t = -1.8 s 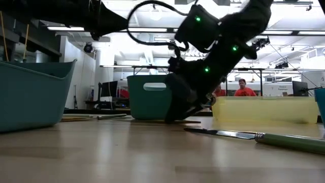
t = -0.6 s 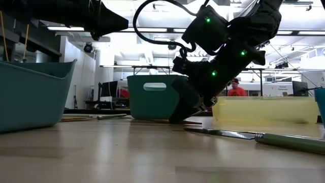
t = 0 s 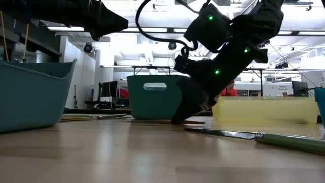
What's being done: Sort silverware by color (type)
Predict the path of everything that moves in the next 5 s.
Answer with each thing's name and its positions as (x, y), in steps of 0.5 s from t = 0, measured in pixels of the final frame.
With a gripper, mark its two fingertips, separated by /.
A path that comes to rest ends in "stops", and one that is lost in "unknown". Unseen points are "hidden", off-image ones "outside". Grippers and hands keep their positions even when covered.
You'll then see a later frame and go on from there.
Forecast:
copper-colored knife: (170, 122) (178, 96) (192, 65) (208, 39) (184, 35) (183, 32) hidden hidden hidden hidden hidden
robot's left gripper: (128, 26)/(128, 23) (128, 26)/(128, 23) (128, 26)/(128, 23) (128, 21)/(129, 17) (134, 17)/(134, 13) (124, 6)/(123, 1) (137, 16)/(137, 12) stops
robot's right gripper: (176, 126)/(177, 126) (172, 98)/(173, 99) (199, 65)/(199, 65) (223, 26)/(224, 27) (189, 34)/(189, 34) (191, 31)/(191, 31) (187, 3)/(187, 3) (187, 0)/(188, 1) outside outside outside

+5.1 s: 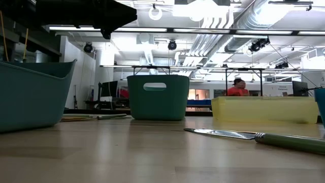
robot's left gripper: (137, 17)/(136, 12) (136, 16)/(136, 12) (136, 13)/(136, 8) (136, 13)/(136, 8) (136, 13)/(136, 8) (133, 15)/(131, 9) (115, 13)/(114, 8) (118, 11)/(117, 6) (117, 24)/(117, 20) (117, 25)/(116, 21) (110, 61)/(113, 59)
robot's right gripper: outside outside outside outside outside (281, 28)/(287, 38) (245, 86)/(249, 88) (186, 23)/(189, 31) (178, 24)/(183, 30) (176, 22)/(180, 29) (176, 23)/(180, 30)

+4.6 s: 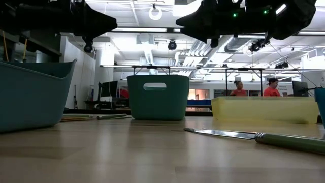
robot's left gripper: (117, 25)/(116, 21) (105, 72)/(108, 71) (96, 102)/(98, 102) (93, 104)/(95, 103) (89, 115)/(90, 116) (89, 115)/(89, 116) (90, 114)/(90, 114) (90, 115)/(90, 115) (99, 106)/(100, 107) (97, 107)/(96, 108) (93, 116)/(92, 117)

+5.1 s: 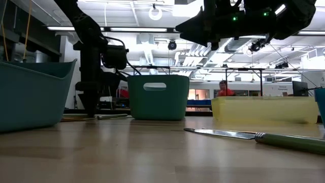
green-handled utensil: (81, 116) (82, 116) (82, 116) (82, 115) (81, 113) (77, 103) (79, 85) (88, 59) (100, 31) (107, 15) (106, 16)
robot's left gripper: (93, 116)/(92, 117) (93, 117)/(91, 117) (91, 117)/(91, 117) (91, 117)/(91, 117) (91, 115)/(91, 115) (89, 105)/(88, 105) (87, 83)/(87, 84) (110, 39)/(110, 38) (113, 10)/(113, 8) (108, 4)/(107, 2) (107, 4)/(107, 2)
robot's right gripper: (176, 29)/(180, 36) (176, 29)/(180, 36) (176, 29)/(180, 36) (176, 29)/(180, 36) (176, 31)/(180, 37) (176, 31)/(180, 37) (176, 31)/(180, 37) (176, 31)/(180, 38) (176, 34)/(180, 40) (176, 34)/(180, 41) (175, 35)/(178, 42)

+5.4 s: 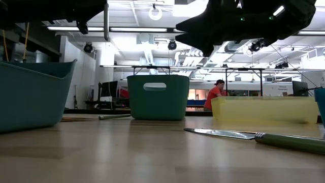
green-handled utensil: (106, 16) (75, 3) hidden hidden hidden hidden hidden hidden hidden hidden hidden
robot's left gripper: (107, 4)/(107, 2) outside outside outside outside outside (23, 35)/outside (106, 14)/(103, 13) (117, 13)/(115, 8) (116, 22)/(115, 17) (116, 23)/(115, 18)
robot's right gripper: (176, 28)/(175, 38) (176, 31)/(176, 40) (176, 33)/(176, 42) (176, 35)/(176, 44) (176, 36)/(176, 45) (176, 36)/(176, 45) (176, 36)/(176, 45) (176, 34)/(176, 44) (176, 34)/(176, 43) stops

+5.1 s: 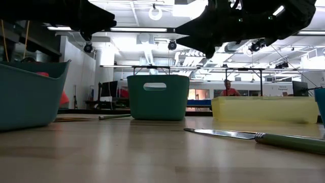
copper-colored knife: (264, 134) (264, 134) (264, 134) (264, 134) (264, 134) (264, 134) (263, 134) (262, 134) (260, 134) (258, 134) (257, 133)
robot's right gripper: (175, 32)/(176, 41) (211, 77)/(217, 84) (263, 121)/(273, 126) (259, 132)/(267, 130) (260, 133)/(270, 133) (277, 128)/(283, 130) (297, 144)/(301, 145) (290, 154)/(294, 150) (277, 150)/(279, 146) (276, 148)/(276, 147) (274, 148)/(275, 147)

